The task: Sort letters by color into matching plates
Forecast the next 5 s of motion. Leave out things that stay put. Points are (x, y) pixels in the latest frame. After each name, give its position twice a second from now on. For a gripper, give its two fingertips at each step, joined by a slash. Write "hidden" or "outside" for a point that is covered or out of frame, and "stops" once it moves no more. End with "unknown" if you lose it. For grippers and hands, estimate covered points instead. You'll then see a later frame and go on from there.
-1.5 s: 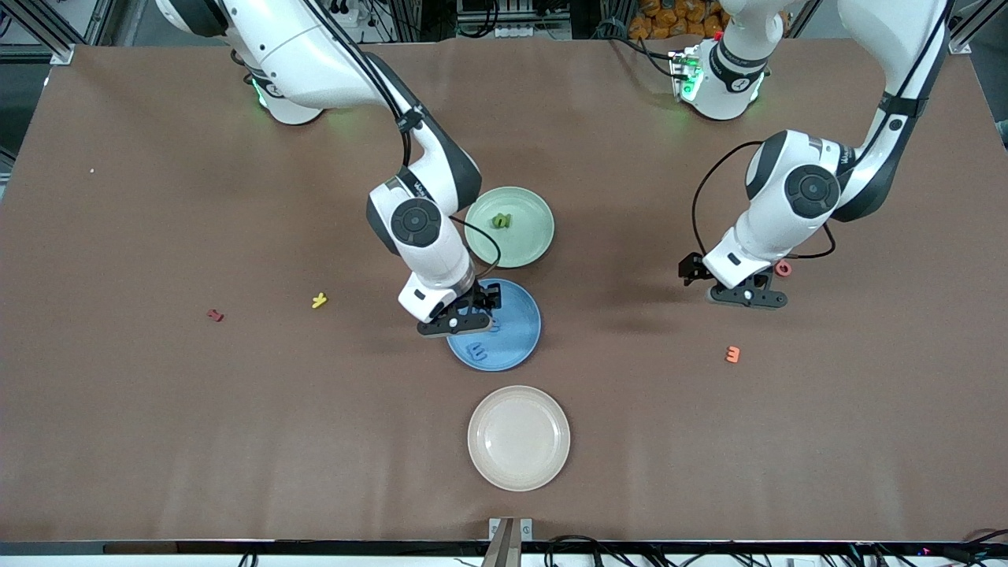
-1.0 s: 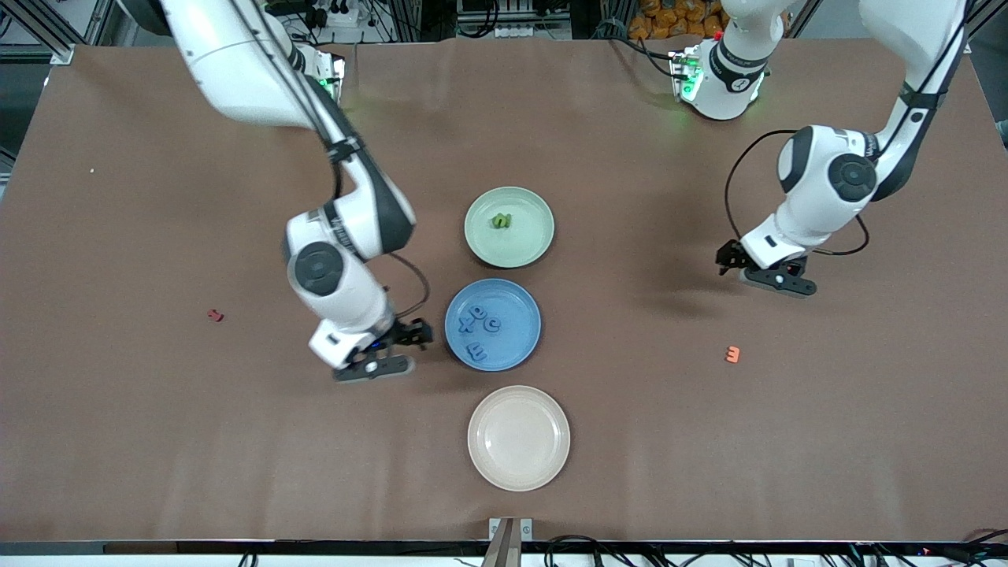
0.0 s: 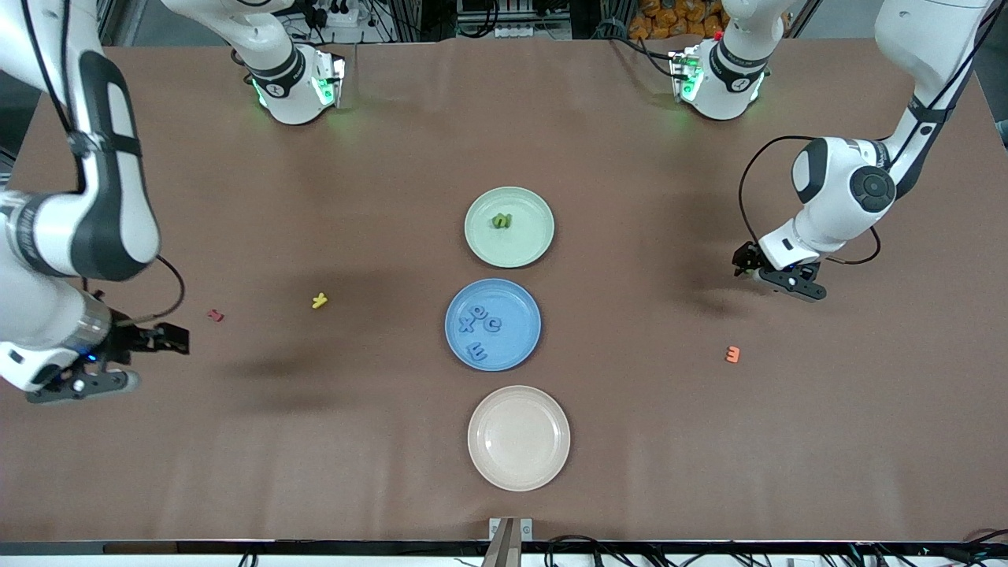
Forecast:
robot's left gripper: (738, 274)/(776, 288) (728, 268)/(762, 278) (728, 265)/(755, 273) (727, 263)/(754, 272) (730, 260)/(756, 270) (734, 260)/(755, 268) (739, 262)/(750, 266) (743, 275)/(754, 279) (673, 264)/(686, 266) (583, 231)/(596, 231) (513, 205)/(525, 205)
robot's right gripper: (130, 357)/(184, 348) (51, 256)/(113, 250) (20, 186)/(86, 187) (48, 205)/(111, 211) (54, 227)/(116, 236) (55, 231)/(117, 240) (58, 235)/(120, 242) stops

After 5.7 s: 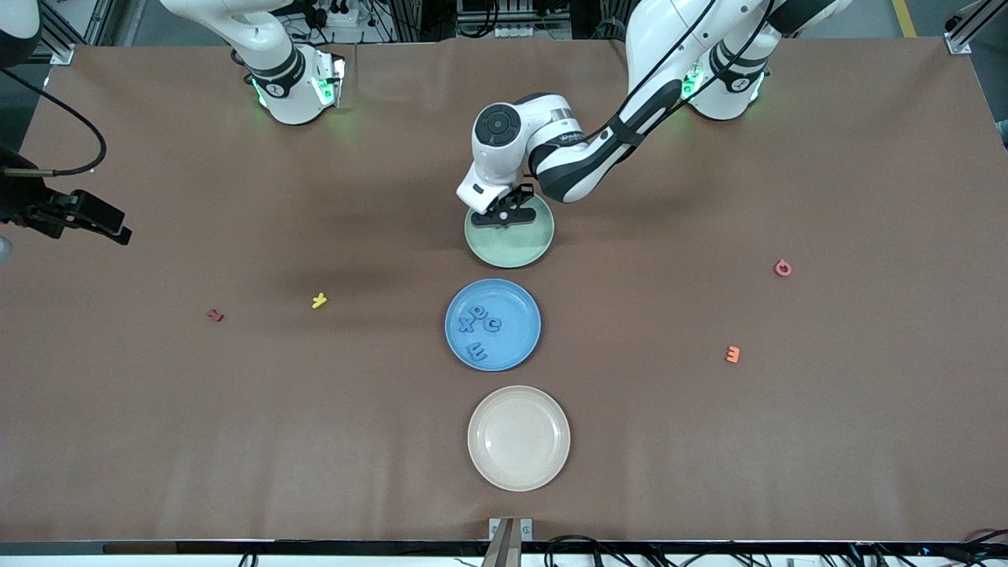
robot's left gripper: (494, 208)/(506, 207) (493, 215)/(505, 214) (482, 218)/(512, 214) (467, 231)/(509, 225) (524, 253)/(573, 253) (610, 238)/(666, 240) (722, 197)/(785, 189) (829, 196)/(896, 192) (848, 203)/(915, 202) (867, 205)/(936, 204) (863, 206)/(933, 205)

